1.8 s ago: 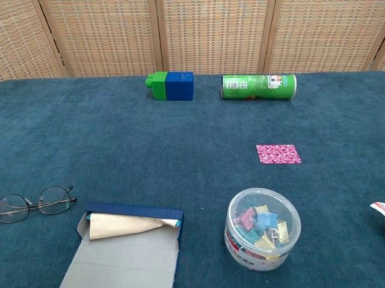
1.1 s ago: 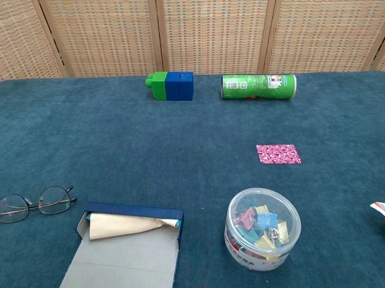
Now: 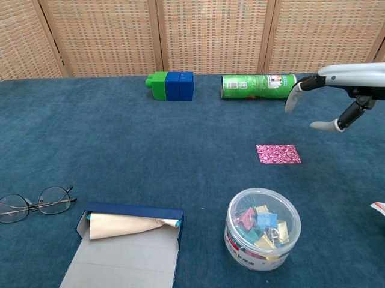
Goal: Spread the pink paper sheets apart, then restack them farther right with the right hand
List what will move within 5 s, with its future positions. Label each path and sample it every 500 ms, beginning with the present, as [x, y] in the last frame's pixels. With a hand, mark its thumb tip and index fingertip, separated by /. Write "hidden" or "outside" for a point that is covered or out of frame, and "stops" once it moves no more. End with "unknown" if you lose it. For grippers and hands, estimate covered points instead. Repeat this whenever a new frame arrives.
pink patterned paper sheet: [279, 154] [279, 154] [279, 154] [280, 154] [291, 153] [320, 153] [334, 155] [339, 157] stops
pink patterned paper sheet: hidden hidden hidden hidden [283, 153] [290, 153] [290, 153] [290, 153] [290, 153] [290, 152] [289, 147]
right robot hand: [312, 125]/[288, 111] [307, 149]/[280, 133] [303, 161]/[277, 145] [301, 170]/[276, 155] [315, 171]/[290, 156] [345, 172]/[319, 157] [360, 173]/[334, 158] [350, 161]/[321, 145] [333, 167]/[306, 152] [319, 171]/[293, 157] [317, 166]/[292, 153]

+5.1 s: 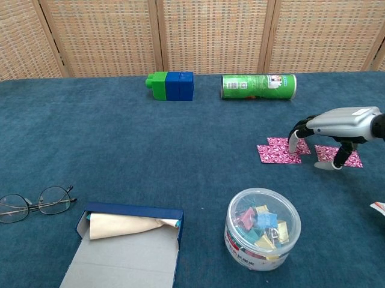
pink patterned paper sheet: [289, 146] [285, 137] stops
pink patterned paper sheet: [279, 154] [279, 154] [279, 154] [279, 154] [279, 154] [279, 154] [278, 157] [279, 163] stops
right robot hand: [316, 165]/[291, 152] [309, 155]/[287, 143] [306, 146]/[284, 134] [305, 155]/[285, 136] [299, 160]/[282, 140] [294, 162]/[278, 142] [294, 167]/[275, 147] [294, 170]/[274, 150] stops

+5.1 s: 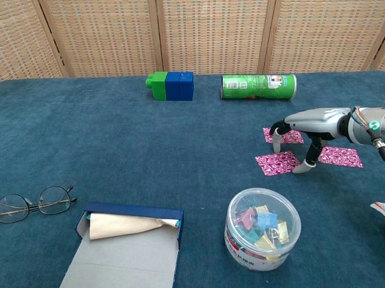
pink patterned paper sheet: [279, 163] [279, 163] [275, 161] [282, 145] [318, 143] [337, 148] [335, 154] stops
right robot hand: [294, 172]/[277, 152] [293, 173]/[277, 152] [289, 169]/[276, 149] [297, 153]/[284, 133] [333, 151]/[321, 132] [354, 155]/[341, 137] [355, 155]/[334, 132] [322, 136]/[304, 113] [301, 138]/[286, 117] [296, 144]/[283, 123] [296, 146]/[284, 126]

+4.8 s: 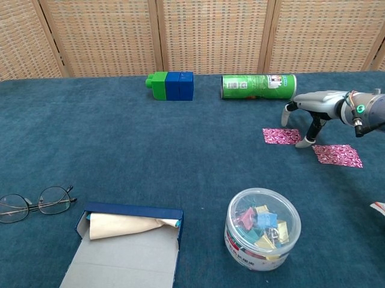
pink patterned paper sheet: [283, 136] [283, 136] [283, 136] [283, 136] [283, 136] [282, 137] [281, 134] [291, 127] [319, 135] [335, 144] [336, 150]
right robot hand: [297, 146]/[284, 125] [295, 147]/[283, 127] [295, 147]/[284, 127] [295, 147]/[284, 128] [294, 146]/[284, 128] [293, 146]/[285, 128] [293, 143]/[283, 127] [305, 137]/[294, 119] [335, 145]/[321, 126] [352, 152]/[338, 133] [359, 152]/[341, 129]

